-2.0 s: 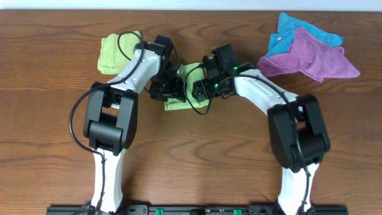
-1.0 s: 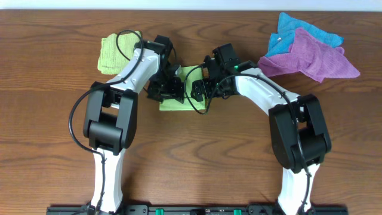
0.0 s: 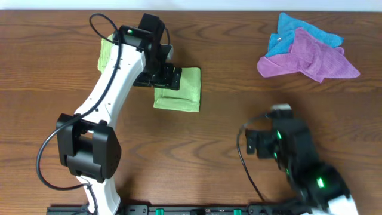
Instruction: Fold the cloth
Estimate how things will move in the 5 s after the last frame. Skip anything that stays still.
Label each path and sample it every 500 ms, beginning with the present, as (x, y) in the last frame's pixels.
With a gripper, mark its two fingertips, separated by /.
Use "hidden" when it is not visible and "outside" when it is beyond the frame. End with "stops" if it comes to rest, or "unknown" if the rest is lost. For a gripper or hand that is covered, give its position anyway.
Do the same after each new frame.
robot's left gripper: (152, 85)/(179, 88) (153, 85)/(180, 88) (155, 85)/(181, 87) (156, 81)/(182, 84) (156, 81)/(182, 84) (157, 79)/(183, 82) (157, 79)/(183, 82) (156, 82)/(183, 82) (158, 78)/(184, 73) (170, 101)/(184, 78) (176, 121)/(181, 92)
robot's right gripper: (247, 132)/(278, 130) (266, 138)/(297, 143) (274, 132)/(305, 140) (284, 131)/(315, 143) (316, 132)/(344, 154) (318, 132)/(346, 154) (308, 144)/(336, 164) (305, 147)/(333, 166) stops

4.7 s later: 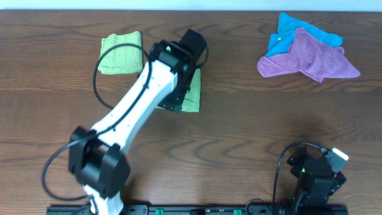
green cloth: (178, 89) (178, 89) (178, 89) (178, 89) (180, 86) (178, 86) (161, 76) (143, 34) (133, 32) (122, 29) (119, 36)
robot's left gripper: (173, 107)/(182, 80) (173, 126)/(178, 99) (165, 130)/(168, 106) (166, 114)/(166, 91) (171, 96)/(171, 85) (170, 95)/(170, 94) (153, 70)/(153, 69) (132, 28)/(131, 27) (107, 30)/(107, 29) (108, 13)/(107, 11) (115, 29)/(114, 28)

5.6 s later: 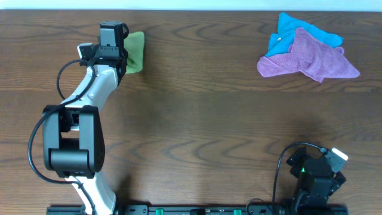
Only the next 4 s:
robot's left gripper: (113, 51)/(109, 34) (117, 72)/(112, 46) (107, 57)/(104, 29) (118, 68)/(110, 41) (112, 72)/(109, 47) (97, 50)/(104, 22) (59, 108)/(95, 97) (87, 153)/(118, 148) (93, 156)/(123, 152)

